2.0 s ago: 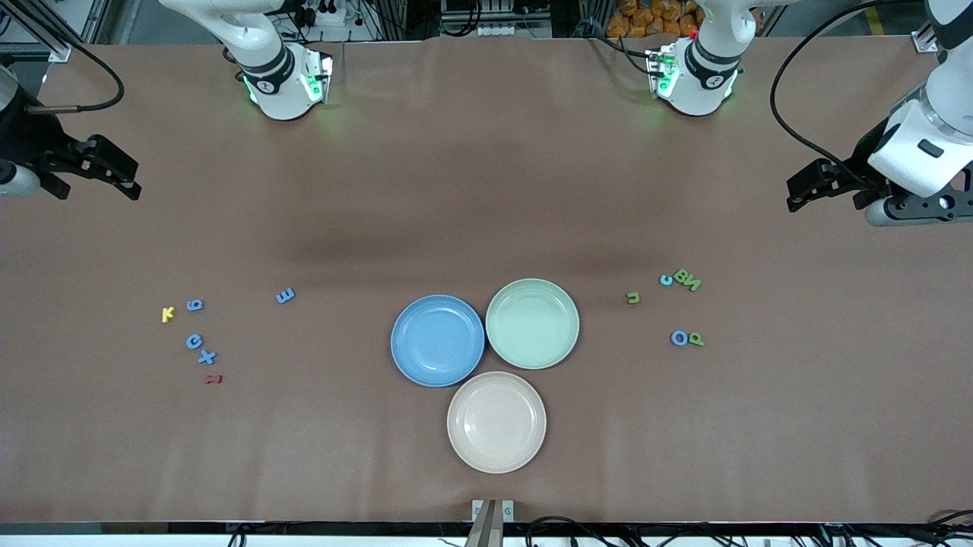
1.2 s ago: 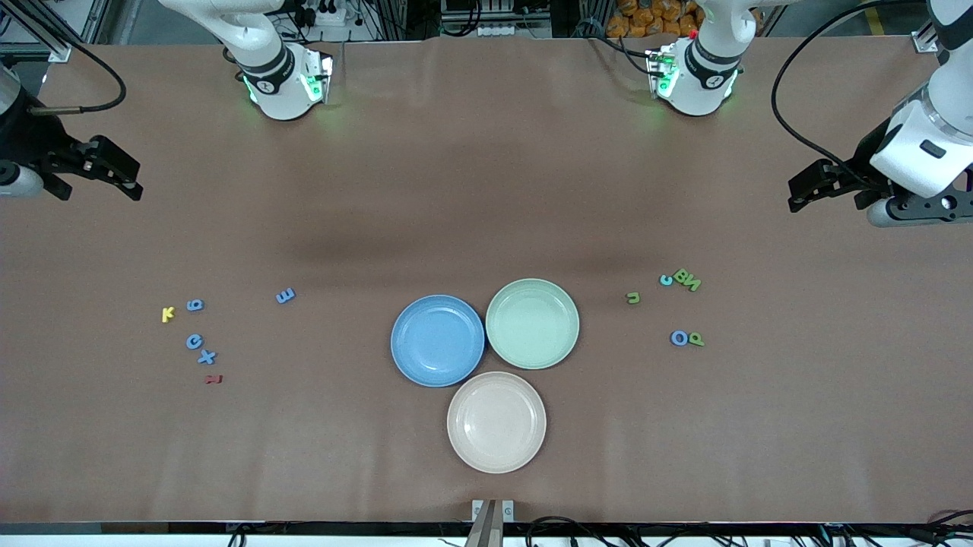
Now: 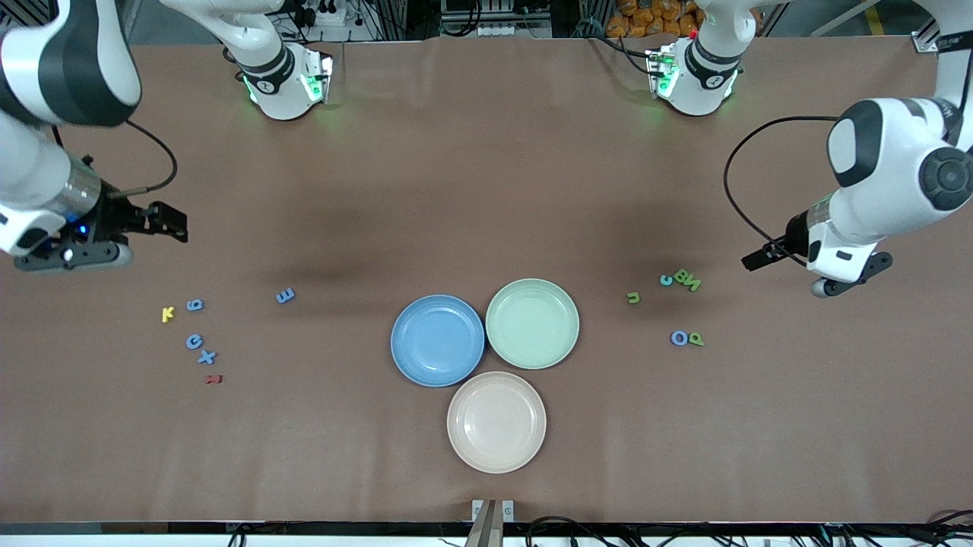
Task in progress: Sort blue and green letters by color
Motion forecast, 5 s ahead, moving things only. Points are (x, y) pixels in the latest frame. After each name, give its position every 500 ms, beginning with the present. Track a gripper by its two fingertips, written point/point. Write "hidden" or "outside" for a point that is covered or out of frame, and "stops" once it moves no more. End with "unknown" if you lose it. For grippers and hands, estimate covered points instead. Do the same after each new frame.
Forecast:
blue letter G: (193, 342) (193, 342) (193, 342) (193, 342) hidden hidden hidden hidden hidden (214, 359) (294, 355)
green letter N: (692, 283) (692, 283) (692, 283) (692, 283) (692, 283) (690, 284) (688, 285) (687, 286) hidden hidden (553, 316)
robot's left gripper: (746, 265)/(781, 245) (712, 281)/(739, 264) (696, 283)/(718, 270) (691, 285)/(712, 271) (688, 291)/(710, 278) (685, 293)/(704, 282) (687, 292)/(698, 286) (686, 301)/(698, 296) (627, 306)/(641, 303) (561, 305)/(575, 302) (545, 318)/(569, 312)
robot's right gripper: (129, 246)/(183, 239) (131, 314)/(177, 292) (147, 361)/(182, 331) (156, 371)/(188, 338) (176, 359)/(204, 326) (180, 356)/(206, 324) (181, 357)/(205, 327) (186, 353)/(197, 339) (180, 357)/(191, 345) (202, 357)/(216, 348) (277, 358)/(293, 353)

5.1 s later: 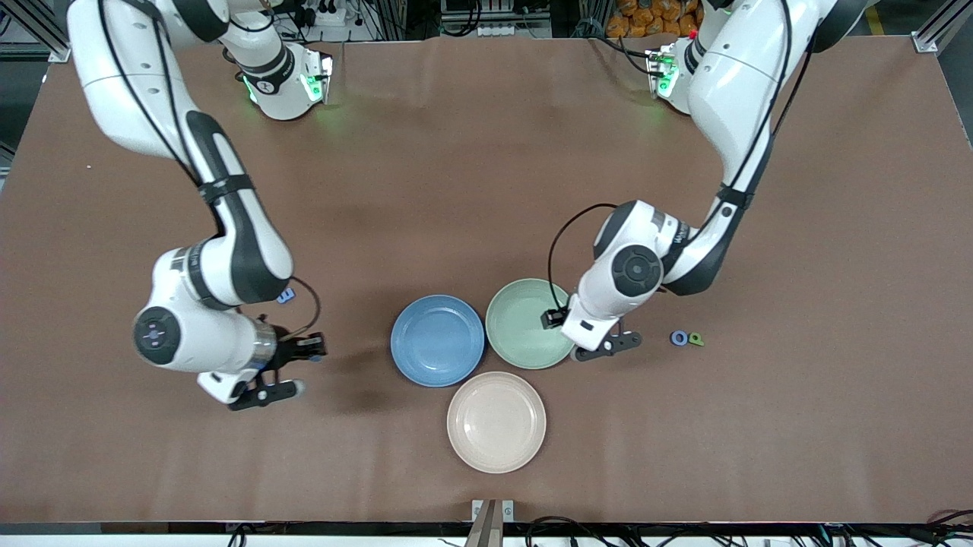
blue letter G: (316, 354) (402, 327) (438, 323) (445, 328) stops
green letter u: hidden hidden hidden (632, 298) (632, 298) (632, 298) hidden hidden (532, 308) stops
robot's left gripper: (551, 323)/(582, 315) (604, 321)/(646, 316) (615, 307)/(656, 304) (619, 296)/(652, 293) (622, 294)/(646, 291) (627, 298)/(650, 295) (632, 304)/(642, 302) (608, 312)/(618, 310) (546, 311)/(557, 308) (538, 330)/(574, 320) (597, 334)/(639, 329)
robot's right gripper: (305, 355)/(321, 350) (401, 324)/(416, 324) (403, 319)/(435, 321) (334, 334)/(372, 333) (223, 341)/(262, 332) (187, 349)/(230, 346) (182, 347)/(221, 352) (186, 350)/(223, 355) (189, 350)/(226, 354) (194, 350)/(226, 352) (197, 355)/(212, 355)

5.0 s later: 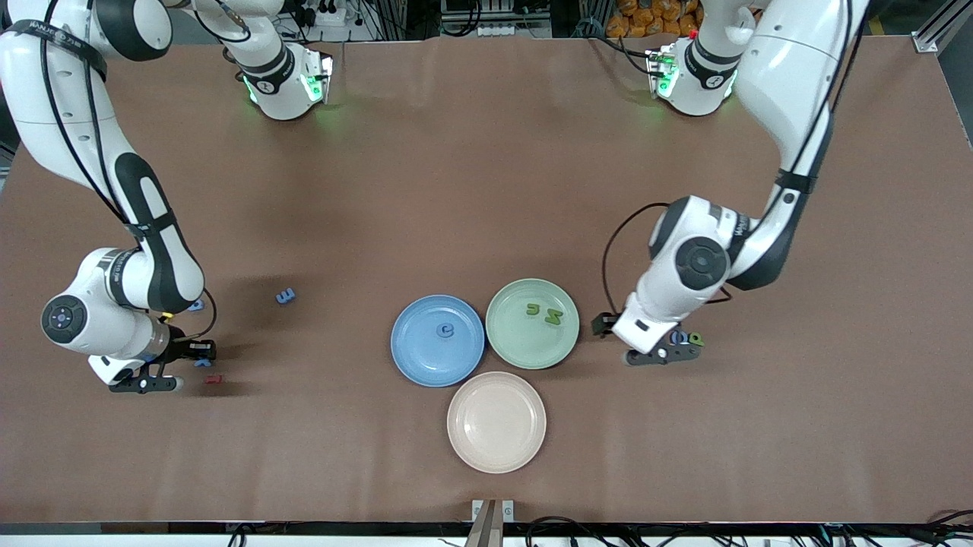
blue letter X: (204, 360) (230, 369) (303, 370) (430, 331) (462, 343) stops
robot's left gripper: (603, 334)/(645, 330) (675, 341)/(717, 350) (696, 332)/(727, 364) (698, 329)/(713, 364) (695, 327)/(705, 356) (694, 333)/(700, 351) (684, 343)/(688, 355) (666, 352)/(672, 364) (589, 329)/(598, 338) (546, 309)/(556, 316) (543, 307)/(553, 313)
robot's right gripper: (198, 355)/(212, 355) (219, 368)/(234, 366) (298, 366)/(312, 367) (418, 324)/(434, 331) (384, 311)/(419, 329) (309, 320)/(346, 330) (270, 314)/(307, 301) (270, 306)/(306, 286) (273, 299)/(306, 278) (267, 304)/(300, 282) (273, 306)/(294, 291)

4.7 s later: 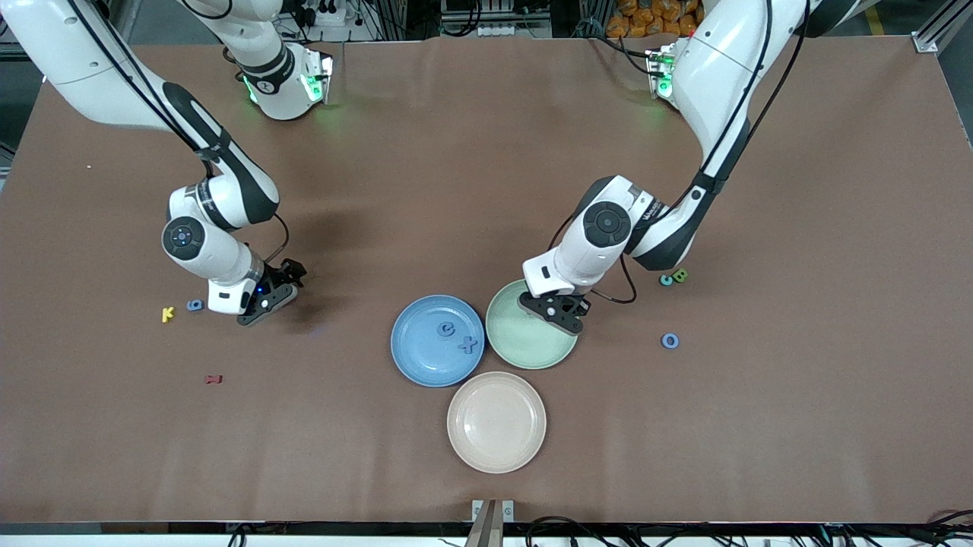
blue letter E: hidden hidden (309, 315) (341, 310) (403, 316) (426, 325) stops
robot's left gripper: (540, 306)/(551, 312) (541, 306)/(552, 311) (537, 303)/(560, 314) (649, 318)/(698, 331) (689, 290)/(734, 306) (666, 262)/(705, 278) (666, 257)/(696, 272) (668, 267)/(693, 282) (672, 278)/(683, 284) (691, 287)/(703, 293) (624, 299)/(637, 305)
robot's right gripper: (268, 306)/(299, 284) (272, 309)/(288, 298) (270, 321)/(286, 310) (331, 313)/(346, 303) (387, 305)/(406, 296) (367, 322)/(403, 305) (273, 323)/(312, 302) (210, 320)/(246, 299) (181, 297)/(216, 277) (172, 296)/(209, 286) (182, 296)/(219, 291)

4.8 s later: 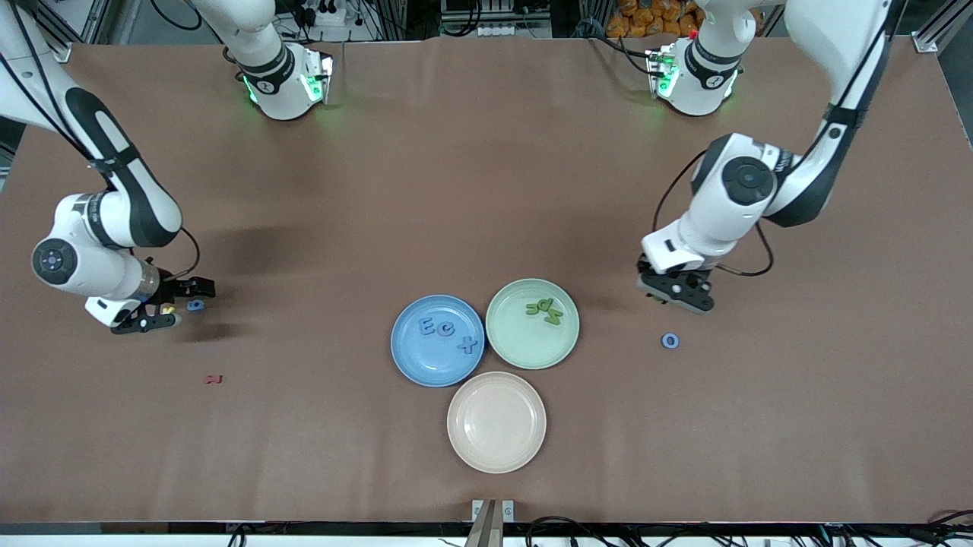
blue lowercase letter g: (195, 305) (195, 305) (195, 305) (195, 305) (206, 310) (240, 325) (307, 339) (359, 339) (411, 339) stops
robot's left gripper: (652, 294)/(664, 300) (579, 310)/(591, 314) (542, 314)/(555, 318) (540, 319)/(576, 330) (631, 298)/(686, 303) (718, 273)/(780, 268) (790, 260)/(855, 255) (782, 254)/(846, 250) (792, 253)/(855, 247) (800, 254)/(862, 248) (801, 254)/(863, 248)
robot's right gripper: (174, 299)/(211, 293) (182, 298)/(221, 294) (181, 304)/(218, 300) (184, 304)/(219, 300) (193, 306)/(208, 304) (235, 326)/(250, 324) (305, 340)/(320, 336) (390, 329)/(410, 326) (364, 333)/(405, 331) (310, 330)/(353, 331) (267, 326)/(310, 325)

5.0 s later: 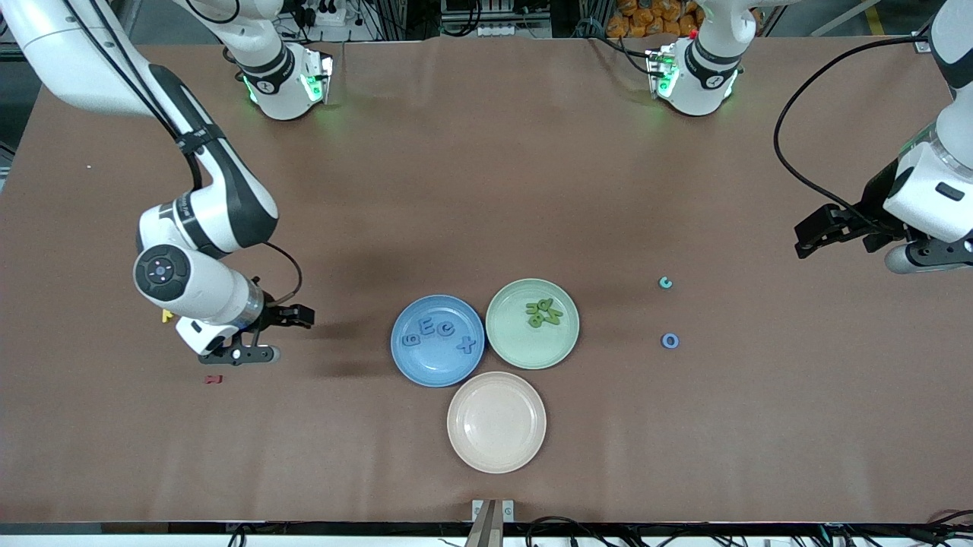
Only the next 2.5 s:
robot's right gripper: (264, 325)/(307, 323) (235, 308)/(279, 301) (223, 272)/(268, 266) (196, 245)/(243, 241) (135, 218)/(189, 216) (69, 180)/(131, 181)

